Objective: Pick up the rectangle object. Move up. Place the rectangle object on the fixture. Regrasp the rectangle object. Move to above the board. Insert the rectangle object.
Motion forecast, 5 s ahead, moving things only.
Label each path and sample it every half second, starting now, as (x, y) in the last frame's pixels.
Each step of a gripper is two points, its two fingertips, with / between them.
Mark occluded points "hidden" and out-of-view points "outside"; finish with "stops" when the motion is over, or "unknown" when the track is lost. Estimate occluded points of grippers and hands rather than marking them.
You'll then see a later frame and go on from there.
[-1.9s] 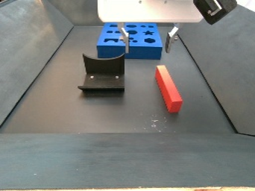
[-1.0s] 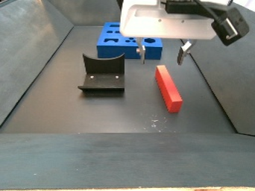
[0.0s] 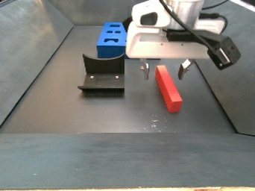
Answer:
red rectangular block: (168, 88) (169, 88) (170, 88) (171, 88) (171, 87) (172, 83) (175, 69) (179, 58) (188, 38) (177, 30) (165, 21)
gripper: (149, 79)/(178, 78) (152, 85)/(179, 85) (160, 86)/(173, 86) (160, 85)/(172, 85) (162, 86)/(174, 86) (162, 81)/(174, 81) (165, 68)/(178, 68) (167, 57)/(181, 57) (172, 36)/(187, 36) (169, 24)/(185, 25) (154, 18)/(170, 19)

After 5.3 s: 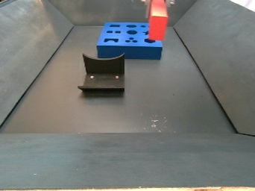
red rectangular block: (158, 16) (141, 14) (126, 16) (114, 19) (105, 20) (106, 26) (105, 47) (103, 58) stops
gripper: (144, 15)/(161, 17) (131, 12)/(147, 14) (117, 13)/(131, 15) (105, 12)/(119, 13) (97, 11)/(112, 10) (99, 18)/(113, 18) (99, 41)/(112, 41) (91, 46)/(119, 46) (87, 24)/(118, 23) (83, 1)/outside outside

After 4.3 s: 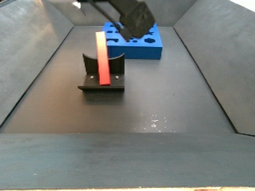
gripper: (85, 11)/(118, 10) outside outside outside outside outside outside outside (87, 14)/(119, 11) (89, 36)/(119, 34) (91, 52)/(118, 49)

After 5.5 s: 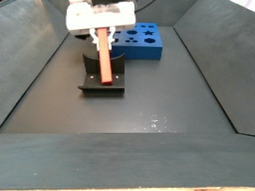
red rectangular block: (104, 56) (111, 36) (117, 13) hidden hidden hidden hidden hidden hidden hidden hidden
gripper: (101, 50)/(113, 49) (105, 29)/(118, 29) (109, 4)/(123, 4) outside outside outside outside outside outside outside outside

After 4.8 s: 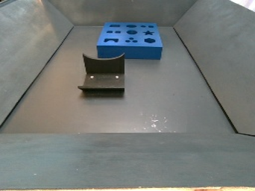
red rectangular block: hidden (121, 0) (118, 1) (117, 2) (114, 3) (113, 3) (111, 4) (111, 5) (113, 6) (114, 7) (114, 8)

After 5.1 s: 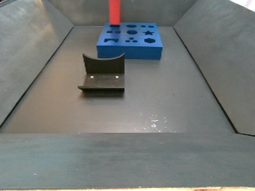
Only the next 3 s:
red rectangular block: (114, 9) (114, 11) (113, 11) (115, 12) (116, 12) (116, 13) (117, 17)
gripper: outside outside outside outside/(120, 0) outside/(121, 0) (122, 1)/(121, 3) (122, 9)/(121, 11)

